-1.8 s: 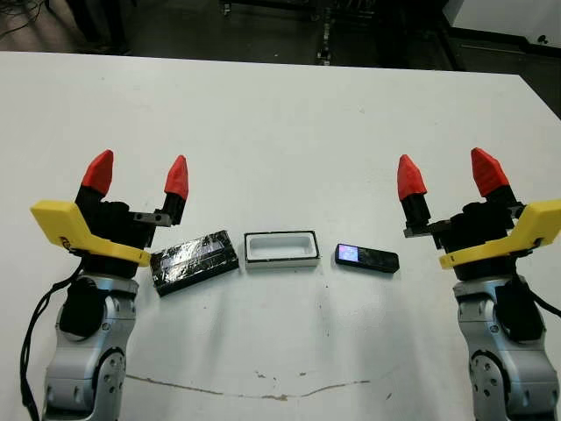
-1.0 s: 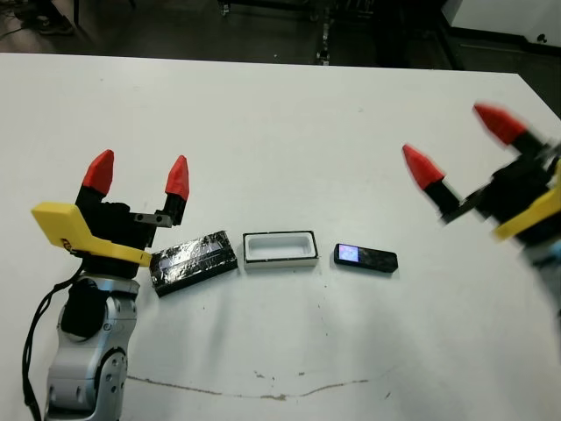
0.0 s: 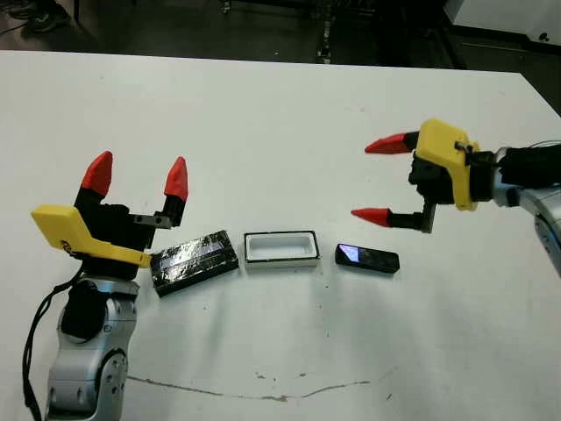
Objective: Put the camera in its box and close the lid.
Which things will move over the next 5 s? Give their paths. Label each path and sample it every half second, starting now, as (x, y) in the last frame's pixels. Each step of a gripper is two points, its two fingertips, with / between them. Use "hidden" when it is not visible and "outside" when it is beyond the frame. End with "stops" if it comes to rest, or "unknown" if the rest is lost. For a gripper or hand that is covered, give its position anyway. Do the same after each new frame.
small black camera: (367, 259) (367, 259) (367, 259) (367, 259) (367, 259) (367, 257) (367, 254) (361, 243) (347, 218) (321, 207) (289, 215)
right gripper: (352, 212)/(365, 150) (352, 237)/(361, 180) (353, 262)/(358, 210) (351, 266)/(353, 215) (350, 268)/(350, 222) (349, 266)/(349, 229) (349, 261)/(349, 234) (344, 248)/(345, 227) (331, 219)/(334, 201) (306, 206)/(309, 189) (274, 216)/(276, 198)

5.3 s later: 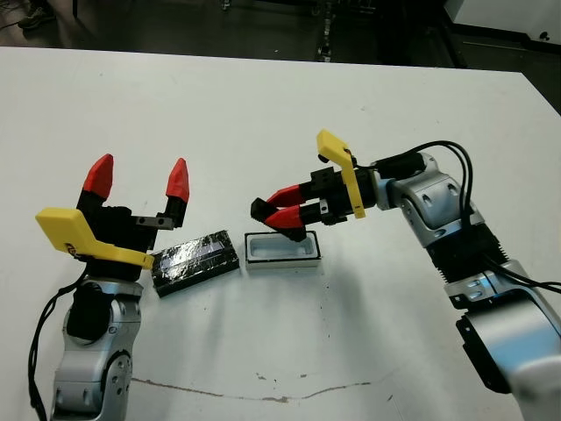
small black camera: (279, 220) (280, 229) (283, 233) (286, 238) (283, 240) (277, 241) (280, 241) (283, 242) (282, 244) stops
right gripper: (264, 222)/(266, 203) (265, 232)/(264, 214) (267, 238)/(266, 219) (268, 244)/(267, 225) (266, 247)/(265, 228) (260, 247)/(259, 229) (262, 247)/(261, 228) (269, 249)/(267, 228) (276, 254)/(272, 229) (286, 249)/(286, 221) (316, 207)/(334, 178)

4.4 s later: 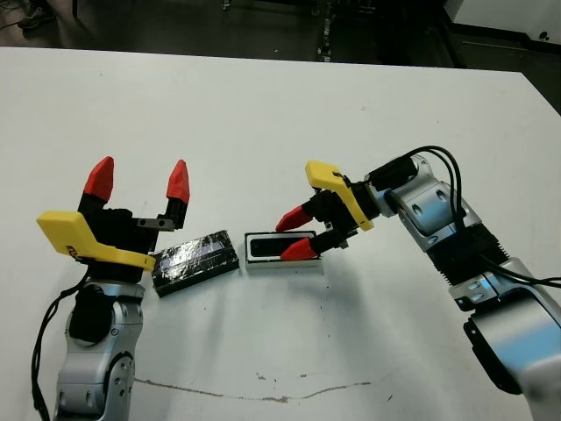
left gripper: (111, 157)/(182, 160) (106, 151)/(178, 166) (101, 145)/(174, 173) (128, 147)/(181, 200) (185, 166)/(206, 223) (206, 189)/(221, 246) (204, 210)/(217, 267) (197, 222)/(208, 279) (194, 232)/(205, 288) (190, 238)/(203, 289) (188, 241)/(201, 280)
right gripper: (280, 258)/(276, 230) (310, 215)/(324, 186) (340, 172)/(373, 143) (371, 180)/(415, 164) (376, 196)/(422, 187) (386, 193)/(426, 190) (403, 190)/(423, 190) (412, 190)/(419, 190) stops

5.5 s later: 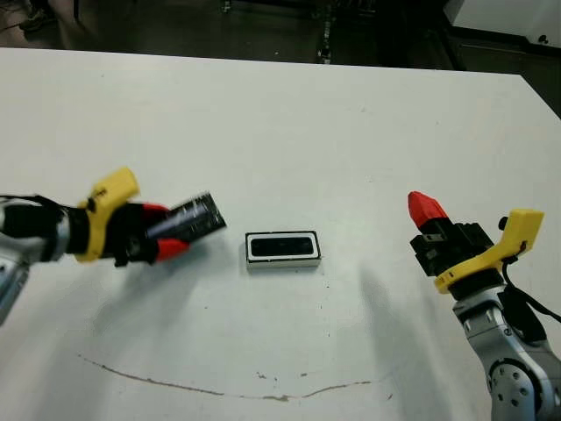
glossy black box lid: (181, 227) (191, 194) (233, 212) (240, 228) (252, 238) (261, 241) (269, 242) (277, 244) (284, 244) (290, 245) (293, 246)
left gripper: (172, 212)/(188, 246) (179, 178)/(198, 213) (223, 196)/(239, 232) (232, 213)/(247, 248) (244, 222)/(256, 258) (253, 224)/(265, 261) (262, 225)/(273, 262) (271, 225)/(280, 263) (280, 227)/(290, 265) (287, 228)/(297, 267) (291, 226)/(301, 268)

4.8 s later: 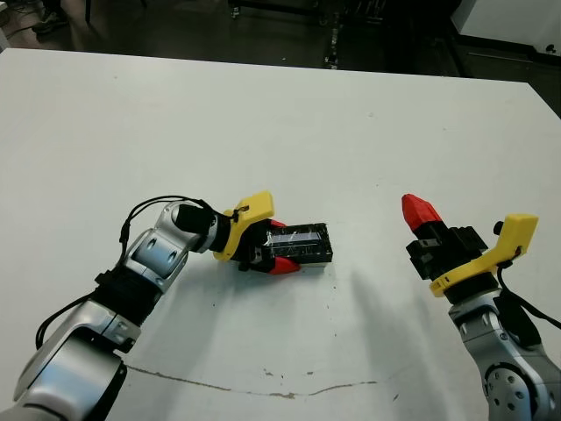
glossy black box lid: (293, 246) (293, 246) (288, 246) (283, 246) (282, 246) (285, 246) (283, 246) stops
left gripper: (289, 228)/(300, 268) (294, 222)/(303, 268) (278, 220)/(289, 268) (257, 219)/(271, 268) (198, 200)/(225, 245) (115, 169)/(160, 206) (202, 125)/(234, 139) (271, 180)/(279, 186) (273, 206)/(278, 210) (272, 226)/(275, 229) (252, 219)/(256, 222)

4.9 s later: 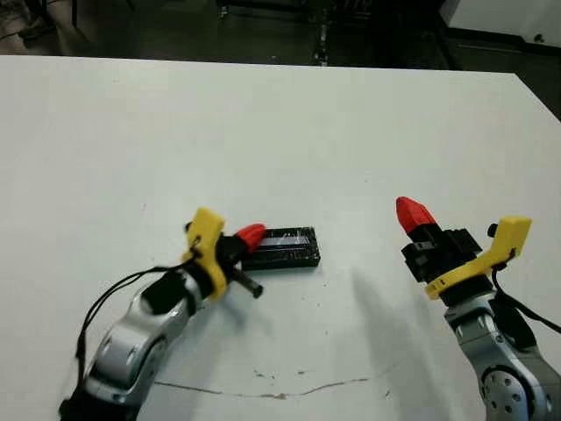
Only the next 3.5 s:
left gripper: (261, 225)/(265, 228) (213, 196)/(223, 200) (165, 168)/(181, 172) (110, 151)/(122, 155) (74, 152)/(82, 154) (76, 156)/(84, 157) (92, 156)/(100, 158) (105, 157)/(112, 159)
right gripper: (398, 198)/(403, 196) (397, 198)/(403, 196) (397, 198)/(402, 196) (418, 183)/(424, 181) (449, 167)/(456, 166) (456, 164)/(463, 163) (450, 168)/(457, 167) (445, 171)/(452, 169)

